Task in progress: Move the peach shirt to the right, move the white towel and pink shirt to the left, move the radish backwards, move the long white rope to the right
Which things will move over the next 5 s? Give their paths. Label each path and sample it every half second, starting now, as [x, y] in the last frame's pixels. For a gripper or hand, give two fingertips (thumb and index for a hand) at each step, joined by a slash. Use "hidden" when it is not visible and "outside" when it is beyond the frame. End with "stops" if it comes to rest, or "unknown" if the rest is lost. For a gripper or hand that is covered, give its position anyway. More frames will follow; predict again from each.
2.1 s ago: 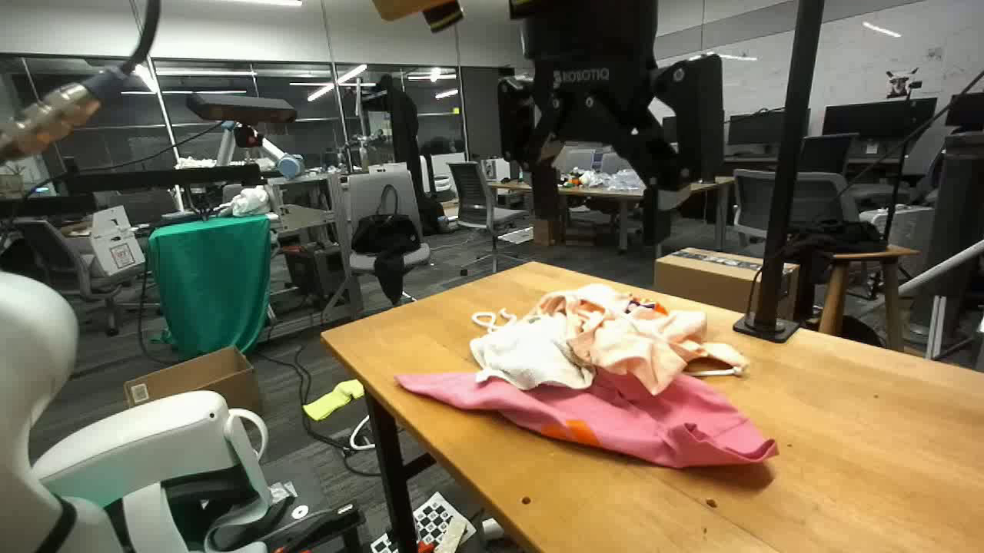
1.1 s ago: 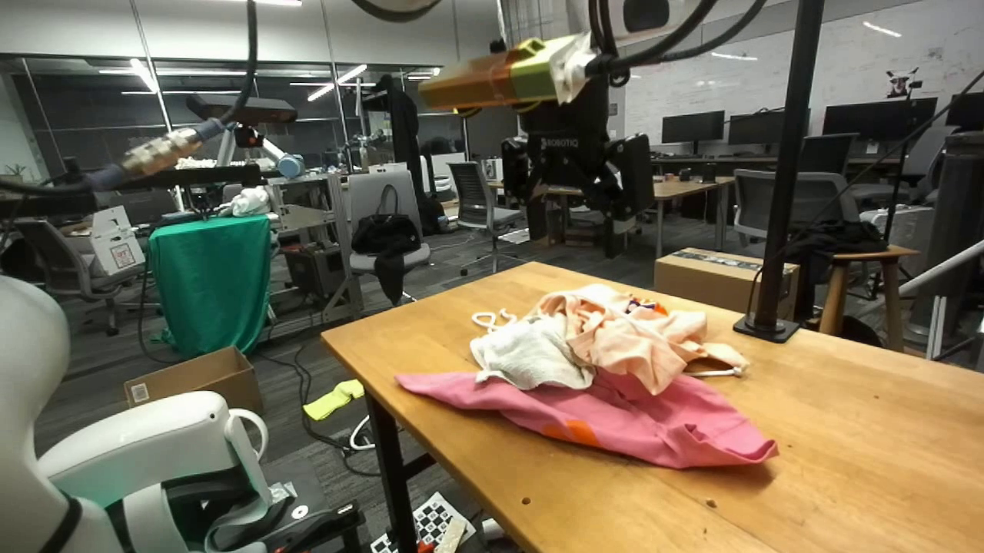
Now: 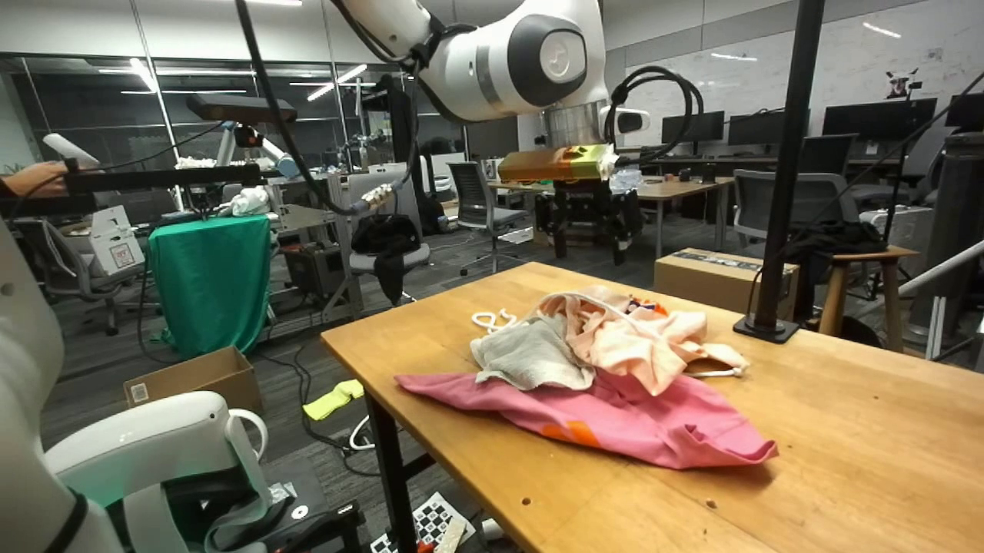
peach shirt: [637, 336] [637, 336] [637, 336] [637, 337] [645, 337] [654, 314] [691, 248] [718, 170] [728, 112] [777, 75] [834, 50]
long thin white rope: [592, 324] [592, 324] [592, 324] [593, 324] [605, 325] [623, 318] [647, 299] [664, 275] [681, 251] [718, 233] [746, 229]
human hand, with controller on the left: [55, 163]/[71, 172] [69, 178]/[85, 185] [95, 190]/[112, 197] outside outside outside outside outside outside outside outside
gripper: [619, 263]/[565, 258] [609, 283]/[557, 281] [617, 295]/[566, 295] [623, 308]/[590, 309] [624, 305]/[620, 305] [658, 242]/[655, 243] [701, 147]/[697, 148] [714, 33]/[710, 35] outside outside outside

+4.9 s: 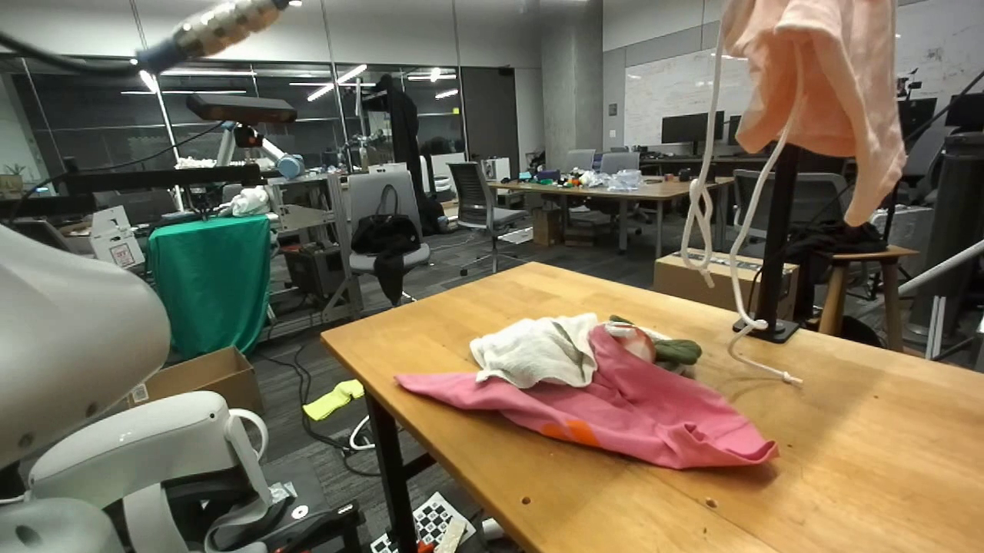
peach shirt: [815, 54] [885, 62] [938, 161] [972, 253] hidden hidden [966, 495] stops
long thin white rope: [735, 227] [775, 248] [816, 318] [857, 386] [866, 440] [853, 468] [841, 465] stops
gripper: outside outside outside outside outside outside outside outside/[935, 216] [820, 284]/[735, 289] [684, 329]/[616, 321] [614, 334]/[551, 325]

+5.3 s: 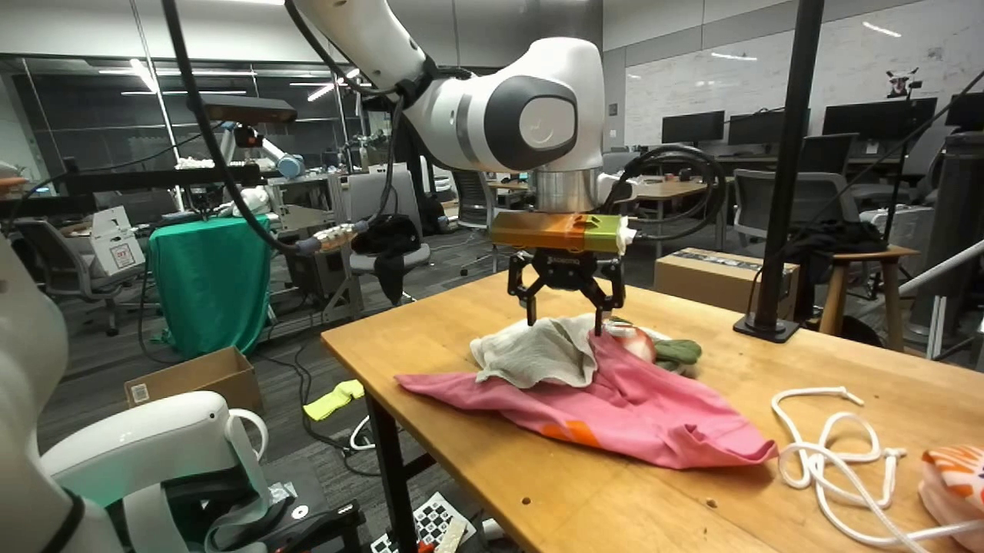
white towel: [535, 352] [535, 352] [535, 352] [532, 345] [529, 338] [525, 310] [522, 282] [510, 272] [496, 257] [504, 267] [516, 280]
human hand, with controller on the left: [8, 177]/[25, 181] [14, 186]/[34, 190] [17, 181]/[37, 186] [19, 166]/[41, 171] [22, 151]/[45, 157] [44, 135]/[68, 143] [66, 120]/[92, 129] [145, 120]/[167, 127] [171, 122]/[192, 127] [164, 125]/[187, 129] [154, 128]/[178, 130]
human hand on the right: outside outside outside outside outside outside outside [80, 277]/[82, 297] [101, 275]/[102, 294] [97, 278]/[97, 298] [90, 283]/[89, 302]
gripper: [597, 332]/[535, 324] [577, 341]/[517, 334] [560, 349]/[515, 344] [542, 347]/[530, 346] [531, 331]/[526, 330] [523, 302]/[518, 302] [525, 259]/[520, 259] [512, 244]/[508, 245] [493, 232]/[489, 232] [506, 225]/[502, 225] [529, 219]/[513, 219]

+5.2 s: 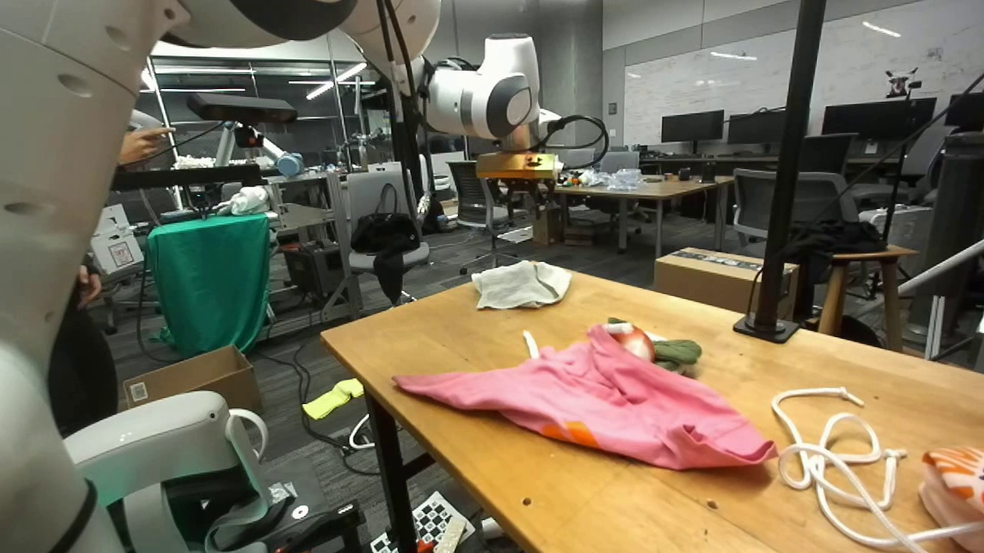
human hand on the right: [88, 284]/[86, 304] [101, 328]/[111, 343] [112, 341]/[118, 355] outside outside outside outside outside outside outside outside
gripper: [538, 217]/[512, 217] [575, 229]/[533, 230] [592, 265]/[547, 261] [601, 300]/[552, 292] [621, 351]/[562, 336] [612, 385]/[551, 363] [587, 411]/[529, 382] [579, 422]/[517, 394] [568, 421]/[504, 398] [574, 429]/[509, 410] [576, 426]/[512, 409]

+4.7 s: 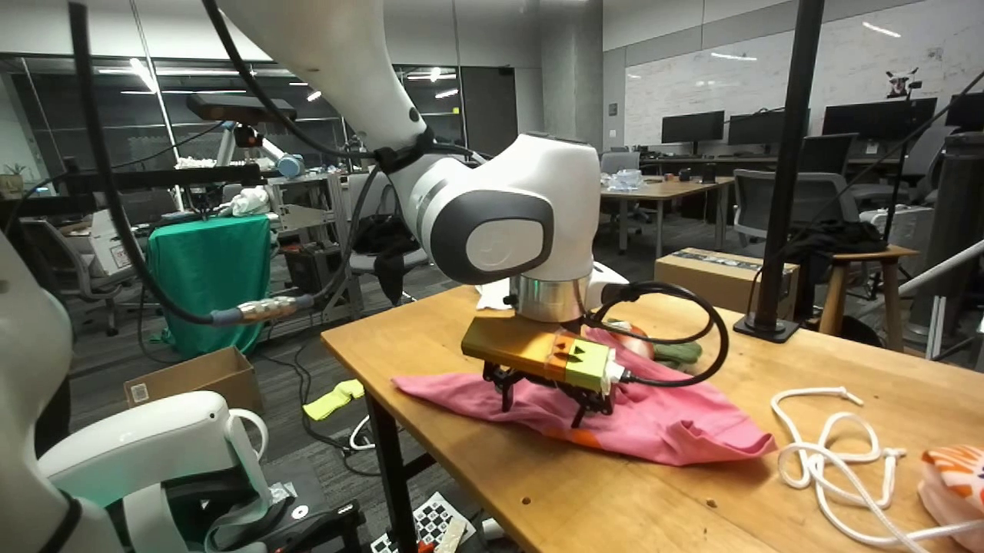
pink shirt: [603, 401] [600, 400] [596, 402] [593, 387] [586, 347] [572, 266] [546, 229] [481, 244] [426, 275] [401, 302] [395, 326]
human hand, with controller on the left: outside outside outside outside outside outside outside [12, 79]/[24, 88] [46, 98]/[67, 108] [62, 116]/[88, 126] [65, 133]/[94, 144]
gripper: [575, 428]/[510, 410] [572, 424]/[519, 411] [558, 421]/[542, 417] [564, 388]/[558, 387] [581, 288]/[575, 288] [582, 197]/[576, 197] [549, 162]/[544, 164] [479, 185]/[474, 186] [421, 226]/[416, 226] [406, 254]/[402, 254] [402, 288]/[398, 287]

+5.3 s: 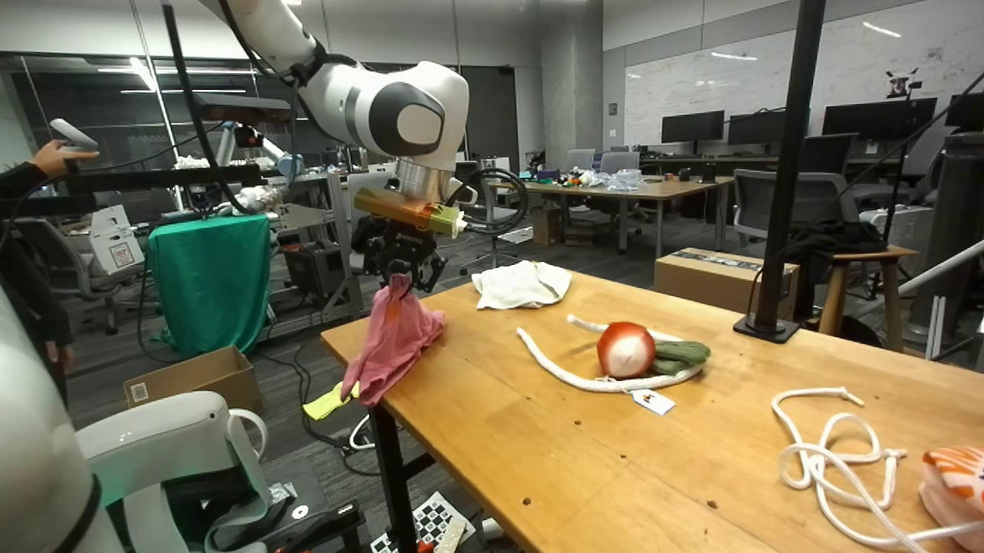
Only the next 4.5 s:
plush radish with green leaves: [650, 350] [650, 350] [650, 350] [650, 350] [650, 350] [652, 352] [657, 353] [659, 353] [667, 353] [681, 354]
human hand, with controller on the left: [66, 141]/[97, 154] [64, 136]/[102, 148] [54, 128]/[91, 135] [39, 159]/[68, 165] [23, 192]/[46, 197] outside outside outside outside outside
gripper: [401, 304]/[395, 302] [422, 308]/[388, 300] [457, 286]/[407, 276] [528, 267]/[477, 268] [597, 290]/[543, 297] [635, 329]/[578, 333] [651, 338]/[593, 343] [671, 341]/[610, 344] [679, 349]/[618, 350] [673, 357]/[641, 357]

